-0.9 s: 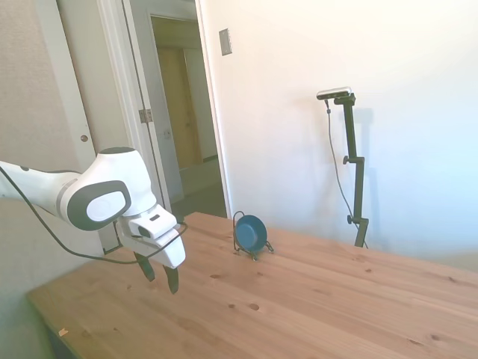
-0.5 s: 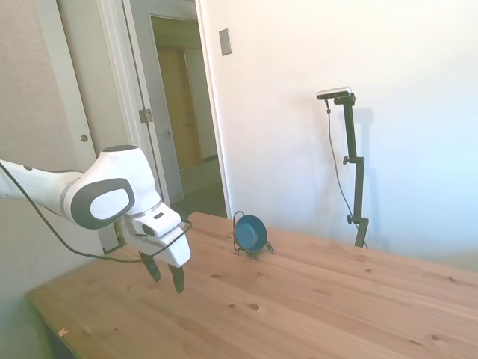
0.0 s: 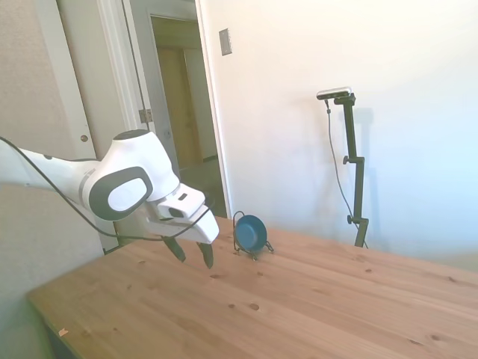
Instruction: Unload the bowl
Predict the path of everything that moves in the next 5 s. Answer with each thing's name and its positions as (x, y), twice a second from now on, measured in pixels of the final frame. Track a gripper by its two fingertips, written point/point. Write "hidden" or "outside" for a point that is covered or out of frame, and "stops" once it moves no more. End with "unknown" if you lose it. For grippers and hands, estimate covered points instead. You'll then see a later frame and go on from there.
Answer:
blue bowl: (250, 233) (250, 233) (250, 233) (250, 233) (250, 233) (250, 233) (250, 233) (249, 229) (247, 218) (241, 224) (231, 242)
gripper: (210, 264)/(185, 258) (242, 240)/(217, 237) (248, 230)/(223, 229) (247, 229)/(223, 228) (247, 230)/(223, 229) (245, 233)/(224, 231) (241, 232)/(229, 231) (237, 232)/(235, 231) (236, 220)/(236, 220) (211, 213)/(211, 213) (195, 247)/(195, 247)

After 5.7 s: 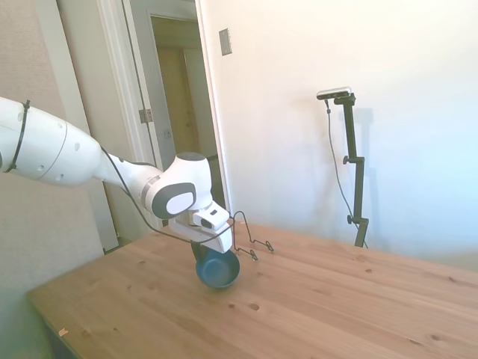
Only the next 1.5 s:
gripper: (202, 263)/(202, 263) (203, 265)/(202, 264) (209, 262)/(198, 256) (205, 248)/(185, 241)

